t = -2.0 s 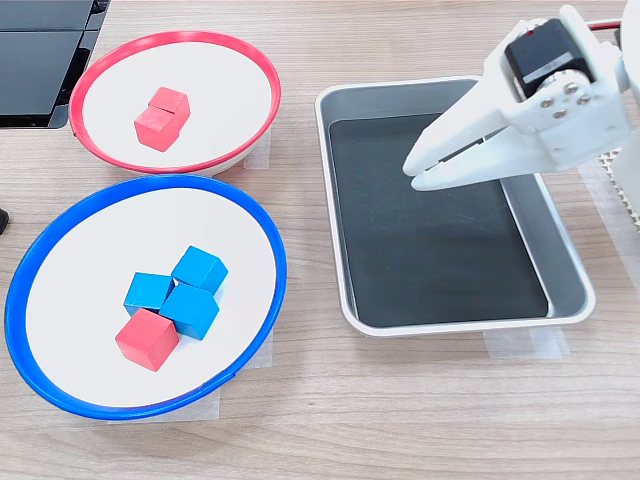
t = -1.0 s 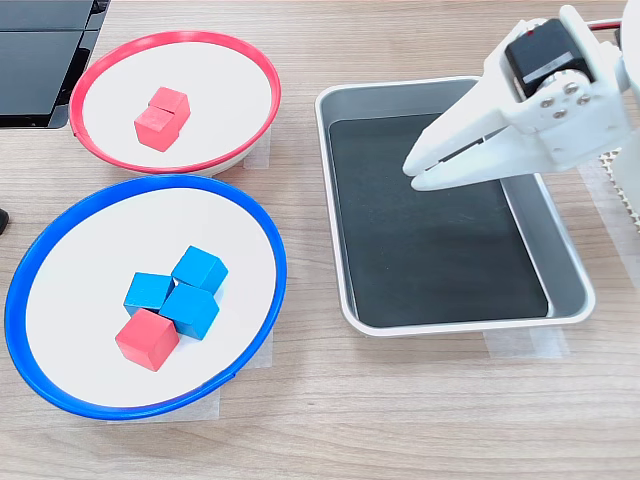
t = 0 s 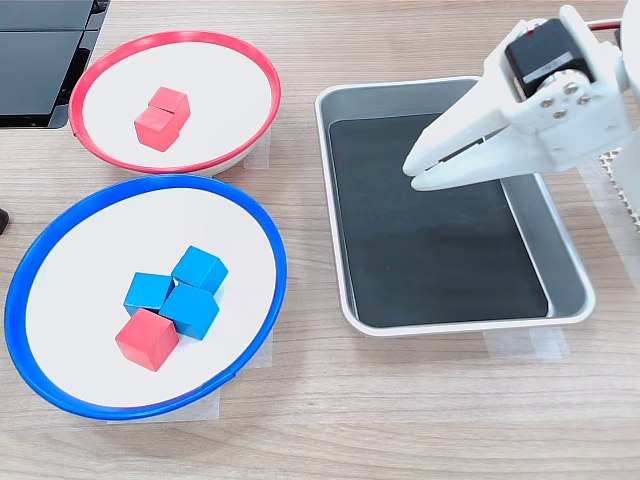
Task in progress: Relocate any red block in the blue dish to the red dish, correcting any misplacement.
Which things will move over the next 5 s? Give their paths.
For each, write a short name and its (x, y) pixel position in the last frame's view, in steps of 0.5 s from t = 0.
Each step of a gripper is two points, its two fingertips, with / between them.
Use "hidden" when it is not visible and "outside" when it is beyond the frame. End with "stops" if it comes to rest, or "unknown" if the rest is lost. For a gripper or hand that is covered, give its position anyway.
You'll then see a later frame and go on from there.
red block: (147, 339) (147, 339) (147, 339) (147, 339) (147, 339) (147, 339) (147, 339) (144, 338) (139, 337) (136, 337) (129, 333)
gripper: (409, 180)/(409, 179) (409, 180)/(409, 179) (431, 148)/(431, 148) (265, 132)/(265, 132) (190, 232)/(191, 232) (133, 319)/(137, 316) (156, 342)/(182, 319) (142, 359)/(169, 334) (126, 347)/(158, 320) (125, 353)/(157, 329) (137, 341)/(166, 324)

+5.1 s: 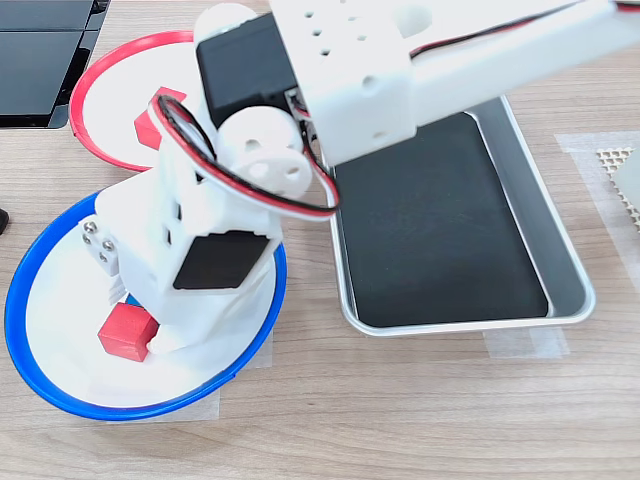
red block: (128, 332) (124, 332) (130, 336) (151, 314) (189, 242) (203, 150) (218, 78) (222, 97) (205, 119) (196, 127) (196, 127)
gripper: (133, 343)/(163, 325) (121, 364)/(152, 344) (113, 364)/(117, 361) (127, 361)/(129, 360) (169, 271)/(170, 270) (180, 107)/(180, 106) (212, 96)/(212, 95) (226, 133)/(226, 132) (201, 144)/(204, 137) (211, 136)/(222, 109) (229, 82)/(230, 78)

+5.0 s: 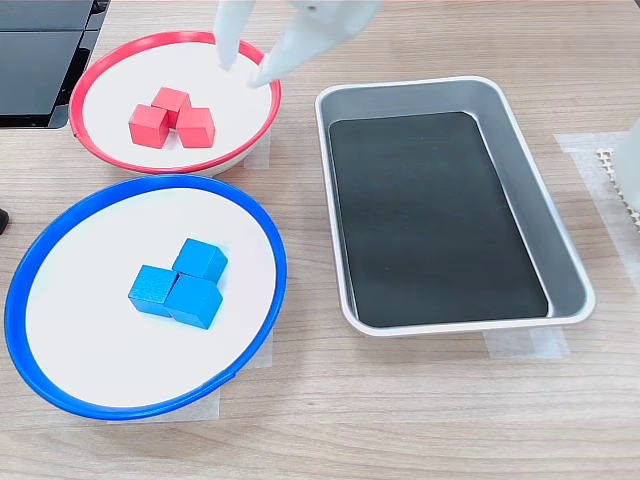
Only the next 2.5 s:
gripper: (229, 82)/(230, 78) (307, 108)/(307, 108) (389, 147)/(389, 146) (409, 178)/(409, 178) stops

